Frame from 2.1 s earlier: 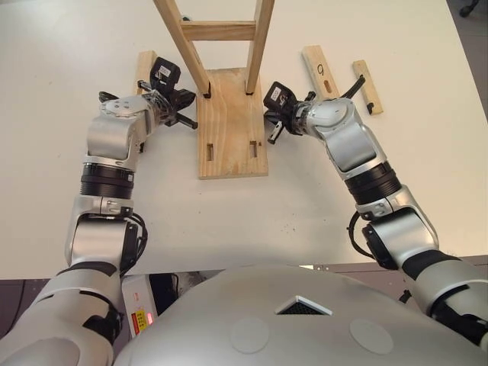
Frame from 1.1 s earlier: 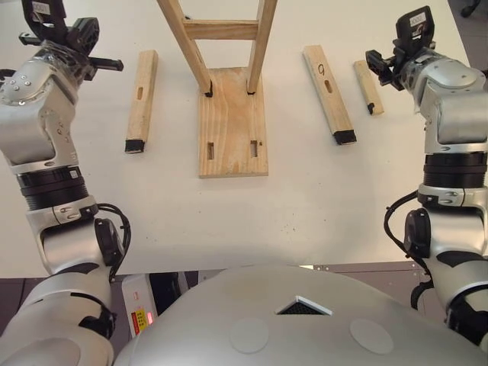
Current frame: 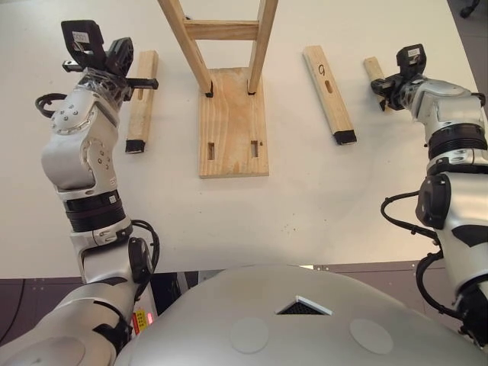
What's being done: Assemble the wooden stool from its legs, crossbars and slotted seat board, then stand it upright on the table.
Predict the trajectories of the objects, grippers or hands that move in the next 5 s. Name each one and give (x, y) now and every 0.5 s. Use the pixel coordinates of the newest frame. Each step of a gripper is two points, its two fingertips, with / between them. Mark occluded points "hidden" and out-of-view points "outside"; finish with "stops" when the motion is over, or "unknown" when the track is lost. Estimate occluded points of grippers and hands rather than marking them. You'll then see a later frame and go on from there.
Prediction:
short wooden crossbar: (379, 85) hidden hidden hidden hidden hidden (63, 26) (102, 71) (106, 74) (115, 71) (134, 74)
plain wooden leg with black tip: (142, 101) (142, 101) (142, 101) (142, 101) (142, 101) (142, 101) (142, 101) (142, 101) (144, 102) (146, 101) (153, 103)
left gripper: (129, 38)/(120, 41) (133, 0)/(114, 0) outside outside outside outside outside (75, 45)/(67, 53) (79, 50)/(72, 59) (95, 44)/(85, 53) (123, 49)/(113, 55)
right gripper: (371, 85)/(384, 79) (374, 0)/(385, 0) outside (279, 2)/(293, 0) (261, 5)/(281, 0) (244, 9)/(270, 0) (236, 15)/(265, 0) (242, 24)/(271, 0) (243, 29)/(271, 0) (242, 31)/(268, 0) (244, 36)/(267, 0)

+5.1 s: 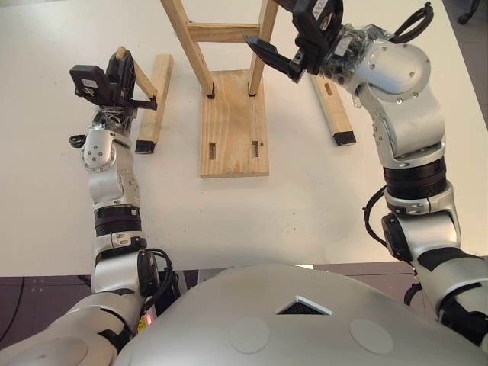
short wooden crossbar: (137, 75) (139, 76) (141, 77) (128, 55) (95, 1) hidden hidden hidden hidden hidden hidden
plain wooden leg with black tip: (155, 104) (158, 104) (162, 105) (147, 84) (111, 30) hidden hidden hidden hidden hidden hidden
left gripper: (128, 50)/(118, 55) (146, 87)/(129, 86) (165, 124)/(140, 117) (149, 115)/(126, 112) (112, 57)/(88, 63) (90, 10)/(65, 10) (122, 0)/(99, 0) (168, 0)/(147, 0) (204, 7)/(184, 7) (202, 41)/(182, 40) (200, 75)/(180, 72)
right gripper: (244, 37)/(267, 0) (244, 42)/(265, 2) (243, 47)/(264, 5) (249, 42)/(271, 5) (261, 27)/(288, 0) outside outside outside outside outside outside

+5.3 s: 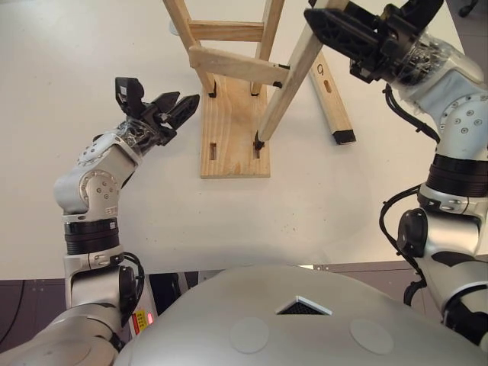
short wooden crossbar: (239, 66) (233, 90) (228, 114) (216, 130) stops
plain wooden leg with black tip: (297, 70) (294, 85) (291, 99) (274, 114) stops
wooden leg marked 9: (329, 95) (329, 95) (329, 95) (329, 95) (329, 95) (329, 95) (330, 95) (336, 85) hidden hidden hidden
left gripper: (199, 95)/(179, 92) (200, 98)/(181, 96) (201, 100)/(182, 99) (187, 98)/(169, 101) (165, 90)/(147, 95) (153, 89)/(134, 95) (52, 23)/(31, 41) (15, 0)/(0, 0) outside outside outside
right gripper: (304, 12)/(316, 0) (294, 55)/(301, 33) (283, 97)/(287, 66) (262, 128)/(263, 95) (313, 111)/(341, 74) (323, 121)/(355, 108) (328, 126)/(351, 114) (344, 69)/(364, 64) (335, 0)/(354, 0) (301, 15)/(316, 6) (290, 52)/(295, 20)

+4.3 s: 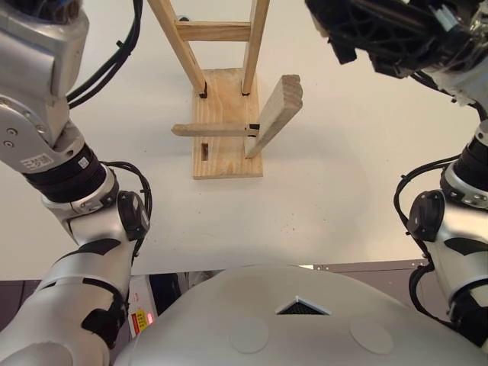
plain wooden leg with black tip: (276, 114) (276, 114) (276, 114) (276, 114) (276, 106) (277, 104) (277, 107) (276, 109) (273, 111) (272, 112) (278, 112)
wooden leg marked 9: hidden hidden (119, 17) (134, 51) (145, 72) (139, 98) (132, 116) (130, 118) (133, 114) (152, 112) (165, 112)
left gripper: outside outside outside (103, 0)/(90, 0) (122, 19)/(112, 15) (125, 71)/(118, 56) (120, 113)/(115, 89) (122, 125)/(118, 97) (129, 124)/(127, 93) (158, 124)/(157, 94) (174, 124)/(171, 94)
right gripper: (305, 0)/(324, 0) (295, 37)/(303, 14) (284, 74)/(282, 28) (268, 117)/(264, 72) (262, 111)/(261, 77) (262, 104)/(263, 75) (261, 110)/(264, 80) (260, 114)/(262, 83) (258, 116)/(260, 85) (255, 119)/(258, 86) (259, 118)/(264, 87)

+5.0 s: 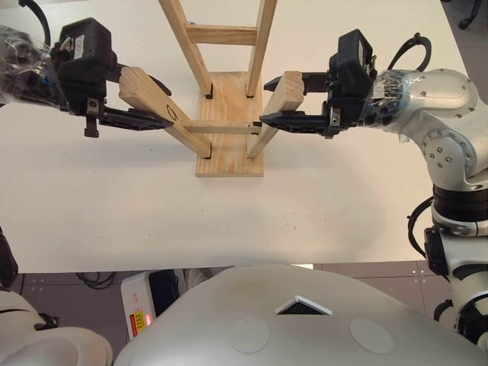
slotted seat board with two fitted legs: (228, 99) (231, 94) (229, 95) (223, 100) (211, 95) (207, 91) (201, 102) (193, 118) (191, 125) (192, 127) (195, 126)
short wooden crossbar: (220, 127) (220, 121) (204, 118) (177, 118) (135, 96) (121, 85) (112, 99) (102, 117) (100, 126) (102, 128) (105, 124)
plain wooden leg with black tip: (278, 112) (275, 109) (251, 114) (214, 123) (156, 119) (126, 113) (110, 129) (96, 151) (92, 162) (95, 164) (95, 157)
wooden leg marked 9: (165, 112) (164, 103) (149, 95) (125, 88) (100, 64) (91, 49) (83, 59) (75, 73) (72, 81) (74, 83) (80, 80)
left gripper: (174, 124)/(171, 94) (179, 97)/(166, 61) (162, 90)/(147, 64) (129, 96)/(118, 89) (96, 81)/(91, 82) (94, 101)/(83, 82) (101, 130)/(90, 112) (108, 159)/(100, 149) (120, 176)/(112, 167) (135, 185)/(125, 175) (142, 182)/(131, 171)
right gripper: (259, 118)/(264, 87) (241, 131)/(246, 91) (213, 140)/(222, 99) (180, 147)/(192, 109) (196, 122)/(210, 87) (226, 86)/(245, 49) (229, 102)/(243, 72) (225, 131)/(232, 110) (225, 141)/(229, 125) (227, 137)/(231, 124) (230, 136)/(234, 122)

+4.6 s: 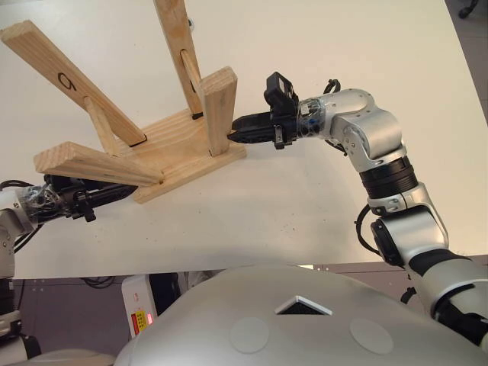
slotted seat board with two fitted legs: (192, 127) (196, 126) (200, 124) (204, 123) (209, 135) (216, 137) (216, 132) (226, 125) (224, 125) (233, 130) (227, 103)
short wooden crossbar: (102, 128) (106, 123) (110, 117) (114, 111) (139, 98) (159, 99) (169, 99) (179, 96) (179, 95) (186, 101) hidden
plain wooden leg with black tip: (96, 165) (95, 155) (95, 144) (94, 134) (106, 97) (130, 73) (143, 64) (155, 59) (155, 60) (162, 63) (158, 38)
wooden leg marked 9: (74, 84) (81, 79) (88, 74) (95, 69) (141, 70) (167, 101) (177, 113) (185, 108) (184, 108) (191, 113) (169, 101)
left gripper: (138, 187)/(128, 176) (143, 181)/(131, 170) (147, 175)/(134, 164) (152, 169)/(137, 158) (157, 150)/(140, 138) (185, 130)/(178, 121) (165, 97)/(152, 93) (137, 128)/(123, 115) (148, 156)/(133, 137) (175, 160)/(157, 143) (143, 115)/(130, 112)
right gripper: (227, 136)/(231, 124) (231, 135)/(235, 122) (235, 134)/(239, 119) (239, 133)/(243, 116) (251, 139)/(256, 124) (246, 135)/(255, 119) (249, 125)/(258, 106) (292, 91)/(298, 76) (292, 146)/(299, 121) (264, 162)/(281, 142) (277, 110)/(292, 103)

